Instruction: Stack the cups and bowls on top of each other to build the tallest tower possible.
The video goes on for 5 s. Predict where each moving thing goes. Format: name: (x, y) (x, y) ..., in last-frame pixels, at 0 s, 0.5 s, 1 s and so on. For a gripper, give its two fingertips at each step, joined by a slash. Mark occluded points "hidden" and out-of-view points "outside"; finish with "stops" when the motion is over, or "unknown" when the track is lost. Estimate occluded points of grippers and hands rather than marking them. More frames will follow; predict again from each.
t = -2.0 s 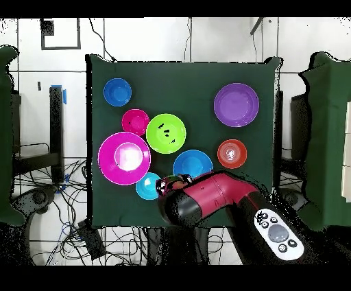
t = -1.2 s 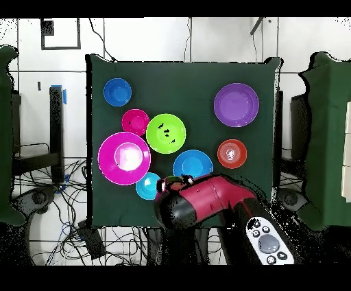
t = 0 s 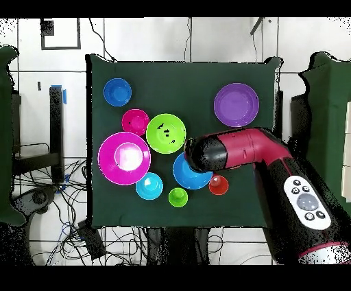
gripper: (196, 145)/(208, 146) (198, 134)/(210, 135) (200, 132)/(212, 133) (202, 134)/(213, 135) (198, 134)/(209, 136) (193, 136)/(204, 137) (191, 131)/(202, 132) (179, 124)/(191, 124) (176, 120)/(187, 120) (176, 120)/(187, 120) (176, 114)/(188, 114)

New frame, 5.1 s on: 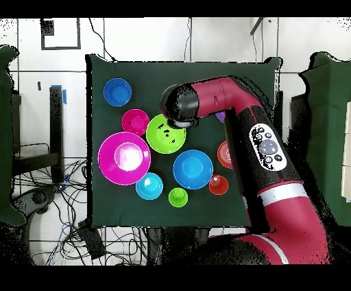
gripper: (177, 112)/(188, 112) (181, 105)/(192, 106) (185, 101)/(196, 102) (185, 89)/(196, 89) (182, 78)/(193, 77) (181, 77)/(192, 75) (177, 72)/(189, 70) (177, 65)/(189, 63) (178, 63)/(190, 61) (172, 79)/(185, 77) (170, 85)/(183, 82)

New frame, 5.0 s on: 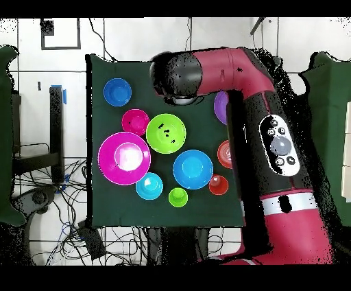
gripper: (170, 85)/(183, 82) (171, 82)/(184, 79) (171, 84)/(184, 81) (172, 94)/(184, 91) (172, 104)/(184, 102) (171, 111)/(183, 109) (171, 113)/(183, 110) (169, 112)/(181, 109) (187, 108)/(200, 107) (191, 104)/(203, 103) (178, 106)/(190, 104)

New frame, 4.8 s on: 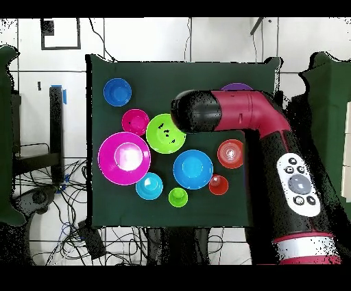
gripper: (187, 105)/(199, 103) (165, 108)/(177, 105) (149, 107)/(162, 105) (150, 110)/(162, 108) (153, 111)/(165, 110) (149, 120)/(162, 118) (146, 129)/(159, 128) (147, 130)/(160, 128) (151, 127)/(163, 125) (149, 131)/(161, 129) (149, 129)/(160, 128)

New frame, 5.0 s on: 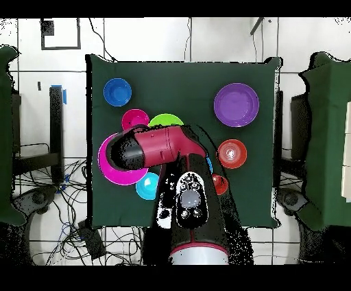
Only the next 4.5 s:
gripper: (149, 129)/(160, 128) (152, 132)/(163, 131) (148, 135)/(159, 133) (144, 136)/(155, 134) (154, 133)/(164, 131) (158, 126)/(168, 125) (159, 123)/(169, 122) (163, 127)/(174, 126) (149, 128)/(161, 128) (145, 129)/(156, 129)

